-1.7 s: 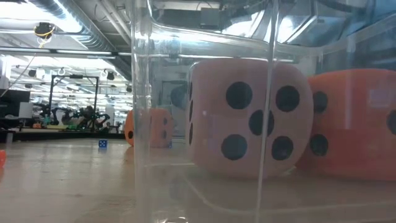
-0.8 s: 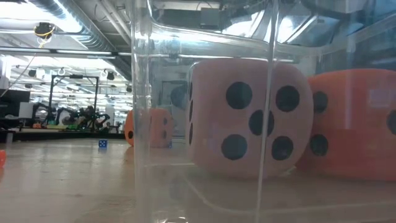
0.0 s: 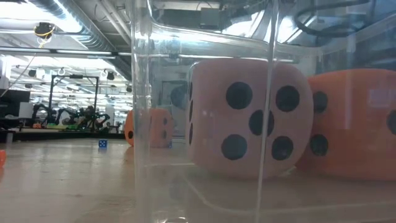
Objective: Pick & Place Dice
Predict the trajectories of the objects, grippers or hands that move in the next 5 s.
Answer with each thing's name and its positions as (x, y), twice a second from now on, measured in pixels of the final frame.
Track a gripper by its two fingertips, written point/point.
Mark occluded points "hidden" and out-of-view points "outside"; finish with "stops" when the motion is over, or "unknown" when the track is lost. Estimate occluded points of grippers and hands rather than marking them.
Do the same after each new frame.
small red die: hidden hidden hidden hidden hidden hidden (286, 30) (290, 31) (290, 20) (291, 6) (309, 19)
robot's right gripper: (334, 150)/(332, 150) (323, 100)/(323, 103) outside/(295, 5) outside outside (256, 21)/(260, 28) (265, 36)/(269, 42) (272, 42)/(276, 47) (255, 24)/(281, 52) outside/(270, 33) (265, 10)/(280, 39)

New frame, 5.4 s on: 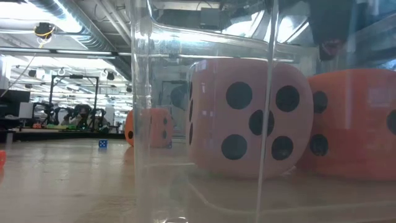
small red die: (332, 46) hidden hidden hidden hidden hidden hidden hidden hidden (225, 46) (178, 147)
robot's right gripper: (309, 54)/(314, 67) outside/(302, 20) (315, 19)/(301, 58) outside/(260, 30) (272, 19)/(277, 45) outside/(271, 29) outside outside outside outside outside

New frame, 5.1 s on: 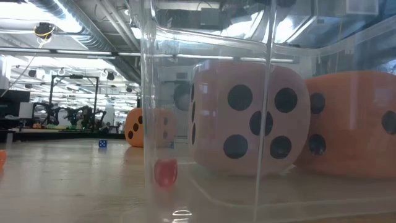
robot's right gripper: outside (242, 26)/(248, 35) (229, 62)/(237, 65) (221, 94)/(234, 96) (238, 117)/(249, 114) (238, 124)/(250, 122) (225, 108)/(235, 108) (223, 96)/(235, 98) (234, 87)/(247, 89) (261, 47)/(276, 53) (270, 55)/(283, 68)

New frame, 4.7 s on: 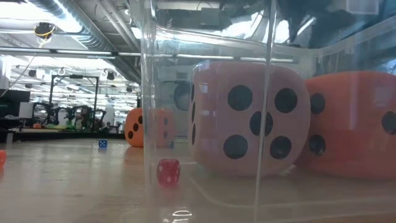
robot's right gripper: (283, 46)/(299, 53) (260, 70)/(271, 84) (237, 86)/(246, 101) (226, 97)/(240, 116) (229, 102)/(245, 120) (222, 112)/(240, 129) (212, 116)/(229, 131) (216, 121)/(226, 130) (217, 122)/(225, 129) (216, 117)/(222, 123) (228, 106)/(229, 108)

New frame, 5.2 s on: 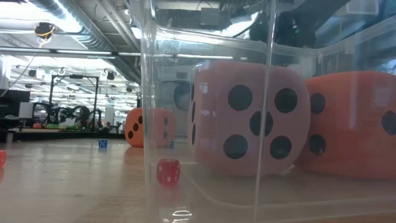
large magenta die: hidden (265, 76) (295, 9) (330, 3) (324, 20) (324, 31) (325, 31) (327, 32) stops
robot's left gripper: outside outside outside outside outside outside outside outside outside (106, 62)/(106, 57) (107, 103)/(102, 102)
robot's right gripper: (239, 98)/(240, 99) (262, 65)/(262, 65) (294, 6)/(294, 6) outside (316, 8)/(316, 8) (313, 22)/(313, 22) (311, 24)/(312, 25) (311, 2)/(322, 32) outside outside outside

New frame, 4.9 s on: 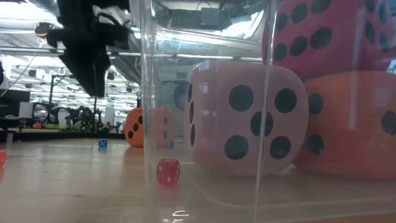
small blue die: (103, 144) (103, 144) (103, 144) (103, 144) (103, 144) (103, 144) (97, 143) (88, 91) hidden hidden hidden
robot's left gripper: (104, 96)/(99, 95) (111, 126)/(109, 128) (109, 133)/(106, 136) (109, 142)/(107, 144) (107, 142)/(106, 144) (107, 143)/(108, 143) (104, 143)/(104, 143) (112, 104)/(112, 104) outside outside outside
robot's right gripper: outside outside outside outside outside outside outside outside outside/(287, 5) outside/(271, 7) outside/(284, 1)

